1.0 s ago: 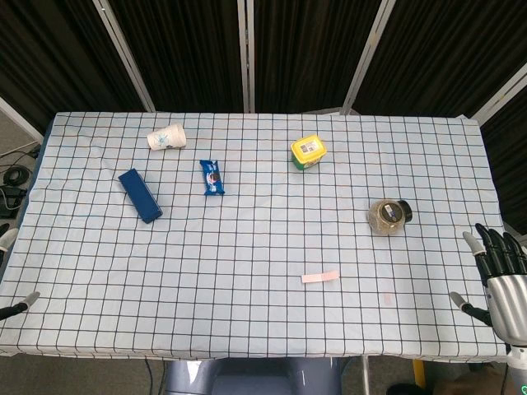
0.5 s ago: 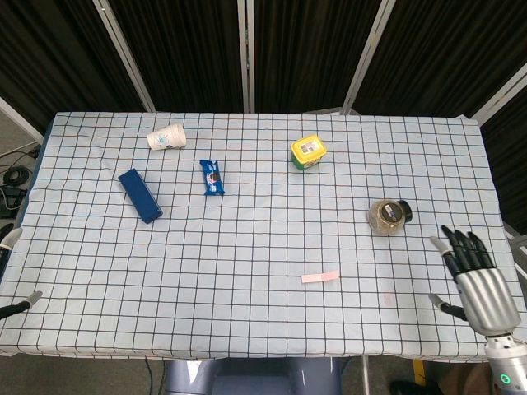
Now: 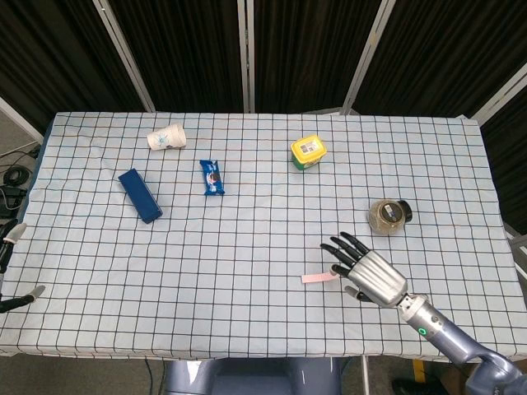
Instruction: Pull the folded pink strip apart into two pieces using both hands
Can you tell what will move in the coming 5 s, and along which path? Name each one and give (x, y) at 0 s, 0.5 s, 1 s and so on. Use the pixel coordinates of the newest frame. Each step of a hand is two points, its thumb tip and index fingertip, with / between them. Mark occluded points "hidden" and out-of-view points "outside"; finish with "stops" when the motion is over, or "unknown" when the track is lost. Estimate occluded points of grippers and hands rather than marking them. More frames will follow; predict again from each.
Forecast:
pink paper strip: (329, 276) (329, 276) (329, 276) (329, 276) (329, 276) (329, 276) (329, 276) (329, 276) (329, 277) (329, 280) (310, 274)
left robot hand: (44, 287)/(25, 225) (44, 285)/(27, 223) (44, 285)/(28, 223) (45, 285)/(29, 224) (46, 286)/(30, 225) (48, 286)/(32, 225) (48, 287)/(31, 225) (48, 287)/(32, 226) (48, 287)/(32, 226) (49, 287)/(35, 225) (78, 281)/(69, 220)
right robot hand: (346, 288)/(333, 272) (324, 286)/(315, 280) (328, 282)/(320, 278) (332, 281)/(325, 278) (343, 279)/(337, 275) (348, 281)/(341, 276) (340, 281)/(333, 278) (338, 281)/(332, 278) (335, 281)/(330, 278) (332, 280)/(328, 277) (312, 270)/(309, 271)

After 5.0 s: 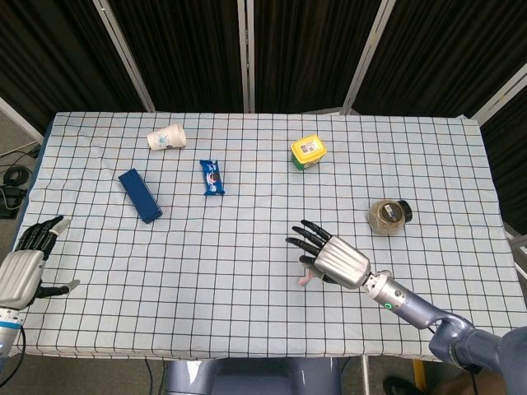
pink paper strip: (306, 279) (270, 257) (254, 241) (243, 244) (241, 247) (238, 250) (237, 250) (237, 249) (236, 248) (222, 243) (194, 235)
pink paper strip: (310, 274) (276, 250) (263, 239) (252, 240) (249, 243) (245, 246) (245, 247) (245, 247) (246, 244) (266, 239) (307, 227)
left robot hand: (78, 281)/(69, 220) (136, 266)/(143, 221) (183, 264)/(192, 231) (217, 263)/(223, 235) (227, 260)/(231, 240) (232, 256)/(235, 245) (233, 254)/(235, 247) (233, 253)/(234, 248) (231, 250)/(232, 246) (219, 244)/(220, 239) (188, 236)/(189, 231)
right robot hand: (312, 270)/(309, 271) (278, 245)/(274, 244) (264, 235)/(261, 234) (253, 235)/(251, 234) (249, 238)/(247, 236) (245, 241)/(241, 239) (244, 242)/(241, 239) (246, 241)/(243, 239) (249, 240)/(245, 239) (265, 232)/(263, 230) (310, 220)/(307, 218)

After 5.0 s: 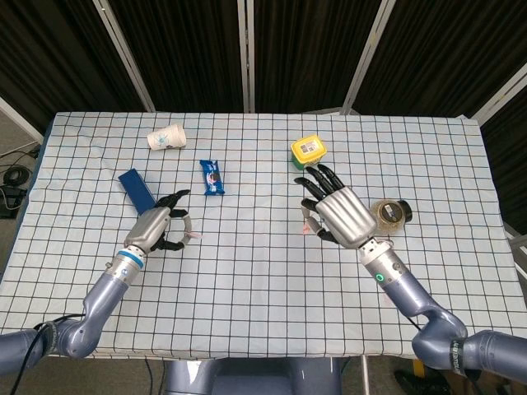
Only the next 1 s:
pink paper strip: (194, 235) (190, 253) (193, 253)
pink paper strip: (307, 227) (328, 244) (327, 250)
left robot hand: (188, 236)/(189, 231) (162, 249)/(161, 190) (109, 235)/(99, 172)
right robot hand: (310, 220)/(307, 218) (336, 259)/(319, 216) (376, 248)/(361, 193)

